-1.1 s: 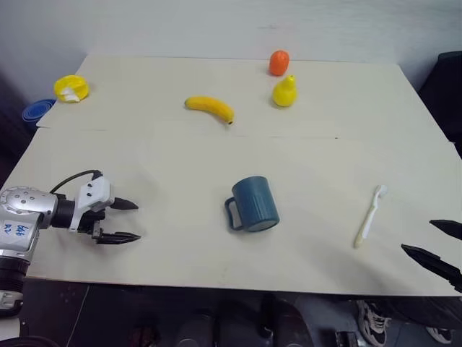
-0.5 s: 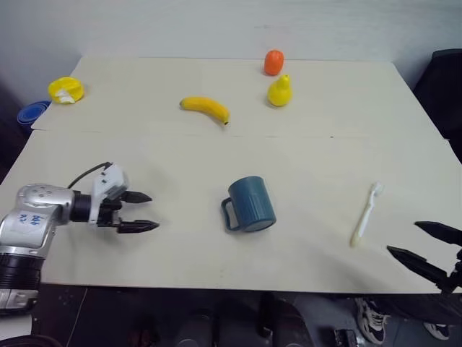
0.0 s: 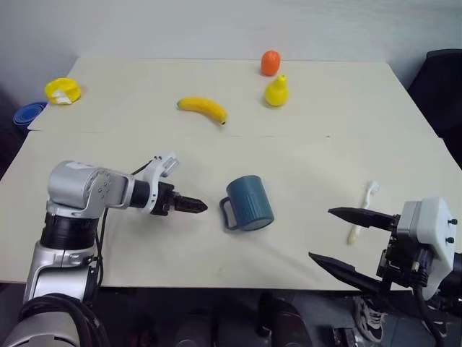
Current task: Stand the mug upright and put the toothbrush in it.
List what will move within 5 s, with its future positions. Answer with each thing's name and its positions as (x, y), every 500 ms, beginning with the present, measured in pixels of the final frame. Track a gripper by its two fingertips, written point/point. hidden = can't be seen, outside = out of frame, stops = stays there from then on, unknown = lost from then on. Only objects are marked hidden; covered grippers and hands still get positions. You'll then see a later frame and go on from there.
blue mug: (252, 204) (252, 204) (252, 204) (252, 204) (252, 204) (252, 204) (252, 204) (252, 203) (255, 193) (263, 172) (263, 182)
left gripper: (205, 207)/(208, 208) (218, 203)/(221, 204) (222, 210)/(224, 211) (222, 208)/(225, 208) (208, 201)/(211, 201) (224, 209)/(227, 209) (232, 209)/(235, 209) (233, 208)/(235, 207) (236, 200)/(238, 198) (248, 173)/(250, 171) (257, 166)/(257, 161)
right gripper: (308, 253)/(328, 210) (295, 242)/(317, 204) (295, 239)/(319, 203) (290, 239)/(316, 204) (291, 240)/(315, 204) (289, 239)/(313, 202) (289, 235)/(314, 200) (290, 233)/(316, 199) (295, 229)/(323, 195) (302, 227)/(330, 192) (304, 227)/(332, 191)

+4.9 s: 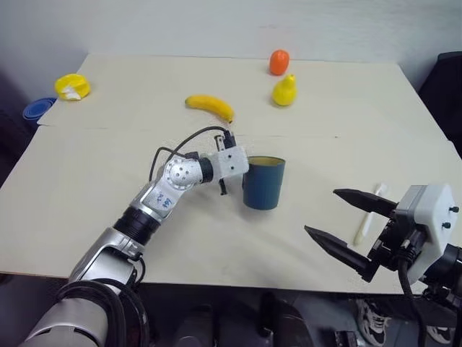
blue mug: (263, 182) (263, 181) (256, 187) (247, 186) (247, 186) (240, 186) (236, 186) (231, 186) (227, 186) (229, 186) (236, 186)
white toothbrush: (368, 215) (368, 215) (368, 215) (355, 207) (355, 207) (345, 206) (311, 171) (232, 84) (220, 133) (226, 160) (230, 160)
left gripper: (258, 168)/(258, 163) (254, 158)/(256, 151) (244, 168)/(240, 137) (173, 182)/(173, 153) (175, 187)/(186, 151) (186, 181)/(197, 146) (184, 179)/(192, 144) (169, 179)/(172, 149) (177, 174)/(179, 144) (178, 169)/(179, 138) (162, 175)/(164, 142)
right gripper: (304, 226)/(333, 191) (303, 230)/(330, 194) (304, 228)/(331, 193) (345, 204)/(383, 192) (352, 187)/(354, 181) (341, 195)/(344, 190) (304, 165)/(307, 162) (224, 81)/(229, 79) (208, 127)/(219, 122) (219, 157)/(244, 141) (311, 228)/(321, 188)

